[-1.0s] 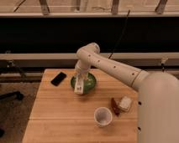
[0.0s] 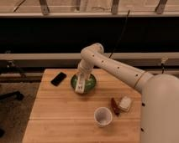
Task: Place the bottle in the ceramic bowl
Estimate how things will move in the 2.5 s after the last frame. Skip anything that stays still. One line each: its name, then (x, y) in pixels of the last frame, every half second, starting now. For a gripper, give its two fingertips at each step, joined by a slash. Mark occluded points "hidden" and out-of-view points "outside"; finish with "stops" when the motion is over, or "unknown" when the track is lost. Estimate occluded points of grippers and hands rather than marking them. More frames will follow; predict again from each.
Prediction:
small bottle with white label: (81, 83) (80, 83) (81, 82) (81, 82) (82, 82) (85, 81)
robot's right gripper: (85, 80)/(76, 77) (86, 80)/(77, 77) (87, 79)/(78, 76) (87, 79)/(78, 76) (90, 80)/(76, 75) (90, 80)/(76, 74)

